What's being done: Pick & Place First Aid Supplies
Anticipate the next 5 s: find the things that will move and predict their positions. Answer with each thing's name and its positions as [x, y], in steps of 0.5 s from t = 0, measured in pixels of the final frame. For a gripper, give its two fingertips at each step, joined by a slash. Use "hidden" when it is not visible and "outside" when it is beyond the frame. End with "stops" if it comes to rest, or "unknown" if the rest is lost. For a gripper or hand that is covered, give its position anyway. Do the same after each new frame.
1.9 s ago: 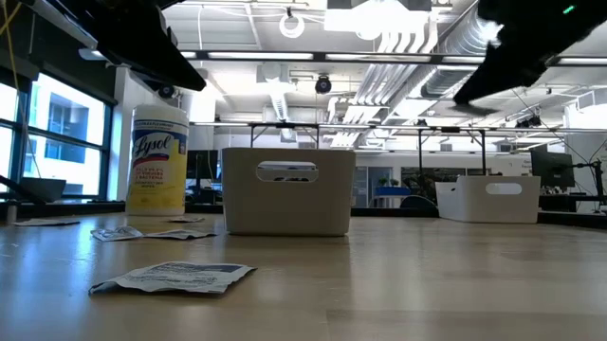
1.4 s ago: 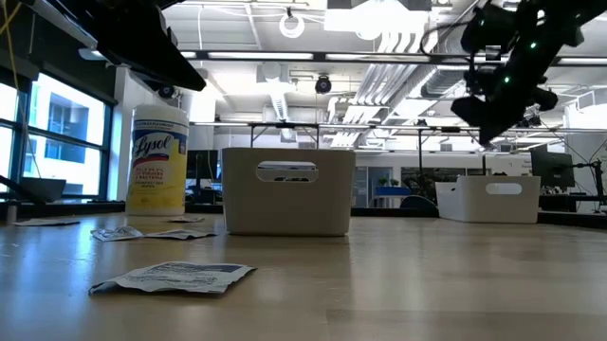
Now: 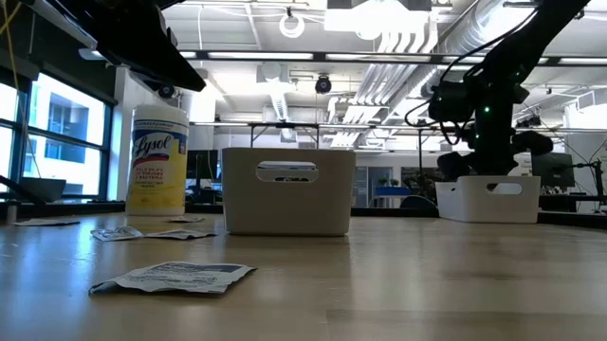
robot's right gripper: [491, 186]/[491, 186] [472, 193]/[474, 193] [457, 150]/[465, 148] [443, 125]/[443, 129] outside outside outside outside outside outside outside

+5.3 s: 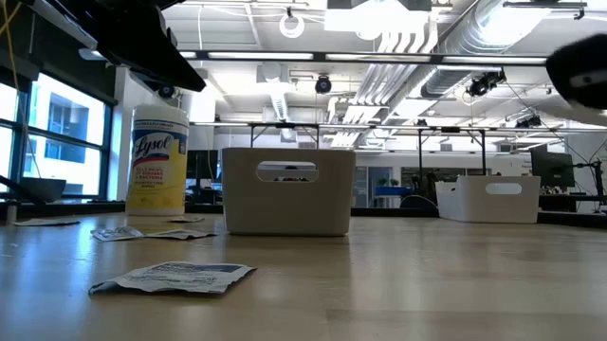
green and white packet: [575, 112] [470, 92] [421, 77] [371, 63] [338, 63] [325, 46] [175, 19] [9, 19] hidden hidden hidden
robot's left gripper: [202, 85]/[202, 85] [214, 51]/[213, 51] [267, 55]/[267, 53] [308, 50]/[310, 18] [320, 69]/[325, 44] [317, 45]/[317, 45] [191, 5]/[191, 5] outside outside outside outside
robot's right gripper: outside [479, 87]/[479, 87] [406, 68]/[406, 68] [394, 61]/[394, 61] [369, 55]/[369, 55] [367, 47]/[367, 46] [376, 40]/[384, 38] [375, 65]/[380, 64] stops

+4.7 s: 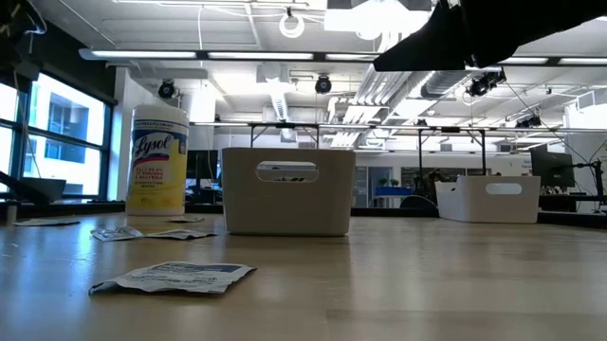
white printed sachet: [118, 233] [118, 233] [118, 233] [118, 233] [119, 233] [123, 233] [130, 217] [166, 132] [238, 73] [265, 58] [304, 64]
robot's left gripper: outside outside [141, 114]/[125, 110] [153, 196]/[136, 194] [145, 213]/[128, 212] [135, 241]/[119, 241] [105, 229]/[105, 229] [173, 129]/[173, 129] [242, 54]/[242, 54] [263, 45]/[263, 45] [264, 47]/[264, 47]
robot's right gripper: [375, 66]/[380, 66] [375, 66]/[380, 66] [378, 61]/[374, 64] [396, 62]/[383, 69] [399, 73]/[386, 80] [402, 83]/[389, 89] [419, 86]/[409, 91] [411, 69]/[405, 81] [319, 41]/[323, 61] [275, 45]/[288, 63] [280, 51]/[281, 53]

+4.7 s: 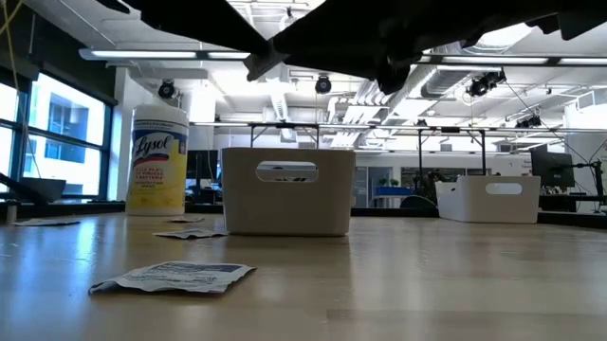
white printed sachet: [269, 55] [328, 71] [386, 86] [464, 147] hidden hidden hidden hidden hidden hidden hidden
robot's left gripper: [266, 47]/[266, 47] [261, 46]/[259, 46] [202, 41]/[191, 33] [194, 80]/[186, 77] [178, 91]/[171, 89] [151, 133]/[155, 133] [156, 177]/[161, 179] [158, 196]/[171, 196] [150, 219]/[165, 217] [162, 219]/[177, 216] [166, 218]/[173, 216]
robot's right gripper: [276, 45]/[283, 56] [283, 54]/[283, 54] [391, 81]/[391, 81] [474, 146]/[474, 146] [481, 191]/[481, 191] [469, 190]/[478, 184] [442, 134]/[450, 133] [429, 103]/[436, 103] [425, 88]/[432, 90] [423, 89]/[430, 91] [420, 99]/[427, 99]

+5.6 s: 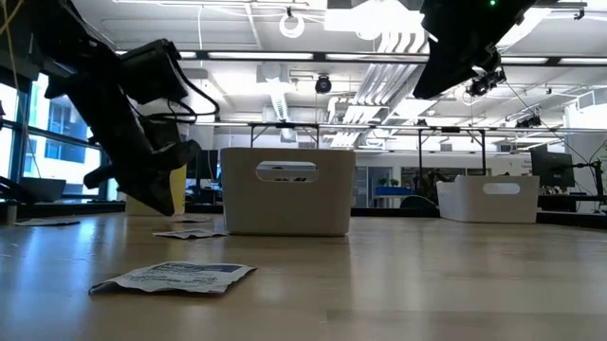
white printed sachet: [192, 219] [192, 219] [192, 219] [192, 219] [194, 219] [195, 217] [201, 177] [264, 131] [285, 162] hidden hidden
robot's left gripper: [172, 214]/[172, 214] [167, 201]/[168, 200] [169, 201]/[159, 210] [174, 213]/[162, 224] [179, 214]/[167, 224] [183, 222]/[182, 222] [195, 177]/[195, 177] [235, 119]/[235, 119] [271, 164]/[271, 164] [270, 161]/[263, 169] [169, 155]/[157, 160]
robot's right gripper: [415, 97]/[422, 98] [415, 96]/[422, 97] [414, 95]/[420, 97] [414, 96]/[420, 97] [414, 96]/[420, 97] [413, 95]/[419, 97] [417, 93]/[421, 95] [414, 79]/[416, 85] [421, 95]/[421, 103] [423, 95]/[422, 103] [419, 73]/[416, 83]

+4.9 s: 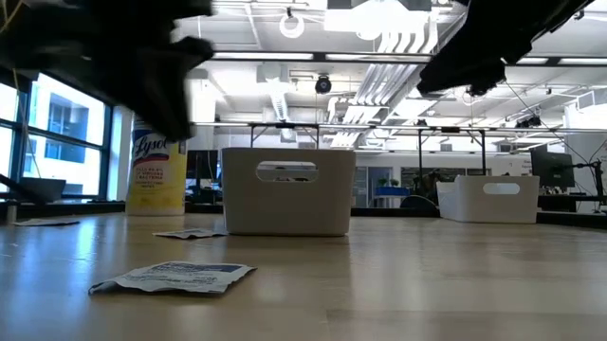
white printed sachet: [190, 234] [190, 234] [211, 236] [221, 243] [201, 247] [220, 249] [226, 240] [231, 244] [231, 245] [223, 242] [252, 156]
robot's left gripper: [195, 136]/[183, 140] [183, 199]/[176, 204] [196, 239]/[189, 246] [205, 246]/[192, 252] [179, 223]/[166, 227] [194, 247]/[182, 253] [224, 244]/[216, 251] [221, 247]/[213, 254] [222, 247]/[213, 254] [222, 246]/[212, 255] [200, 234]/[189, 242]
robot's right gripper: [422, 80]/[419, 90] [415, 122]/[406, 129] [362, 195]/[351, 189] [291, 221]/[284, 202] [262, 224]/[253, 199] [256, 231]/[245, 207] [274, 246]/[259, 220] [269, 233]/[254, 204] [275, 263]/[259, 237] [266, 256]/[265, 255] [284, 90]/[284, 90]

